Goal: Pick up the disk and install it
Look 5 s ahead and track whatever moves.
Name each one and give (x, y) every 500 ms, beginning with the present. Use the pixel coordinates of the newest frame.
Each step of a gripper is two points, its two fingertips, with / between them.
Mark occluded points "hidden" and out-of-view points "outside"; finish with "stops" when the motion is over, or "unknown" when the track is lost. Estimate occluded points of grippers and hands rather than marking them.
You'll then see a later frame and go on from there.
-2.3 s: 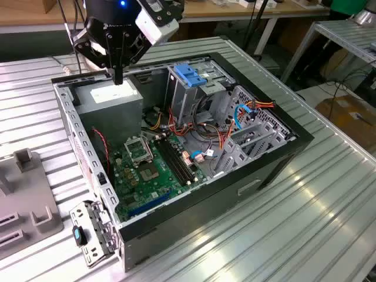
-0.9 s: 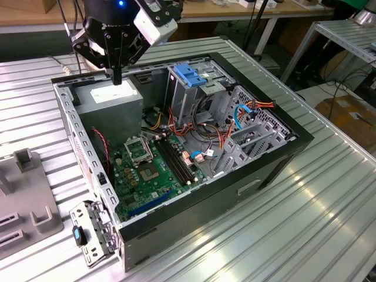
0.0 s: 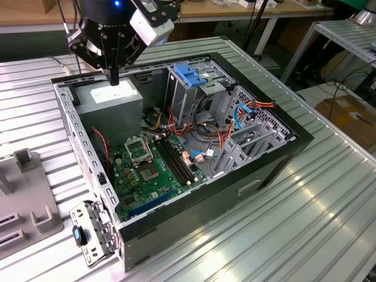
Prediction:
gripper: (115, 84)/(115, 84) (111, 85)/(110, 85) (110, 85)/(110, 85) (109, 86)/(109, 86) (105, 86)/(105, 86) (100, 88)/(100, 88) (93, 89)/(93, 89) (86, 91)/(86, 91) (81, 92)/(81, 92) (78, 93)/(77, 93) (73, 94)/(73, 94)

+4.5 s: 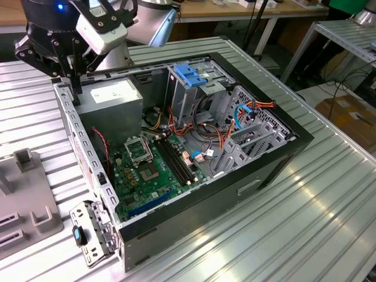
gripper: (78, 93)/(77, 93) (73, 94)/(73, 94) (71, 95)/(71, 95) (70, 95)/(70, 95) (69, 95)/(69, 95) (69, 95)/(69, 95) (69, 95)/(68, 95) (66, 96)/(65, 96) (61, 97)/(60, 97) (57, 98)/(57, 98) (56, 98)/(56, 98)

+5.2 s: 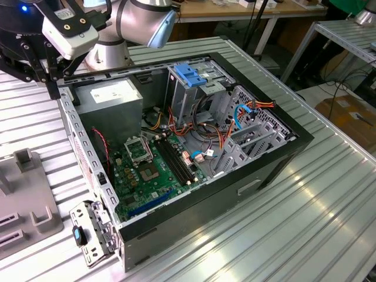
gripper: (56, 98)/(55, 98) (53, 99)/(52, 99) (49, 100)/(48, 100) (44, 101)/(44, 101) (41, 101)/(41, 101) (38, 102)/(38, 102) (33, 103)/(33, 103) (29, 104)/(28, 104) stops

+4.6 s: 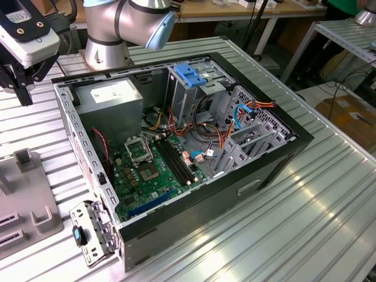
gripper: (27, 105)/(26, 105) (27, 105)/(26, 105) (22, 106)/(21, 106) (10, 108)/(9, 109) outside outside outside outside outside outside outside

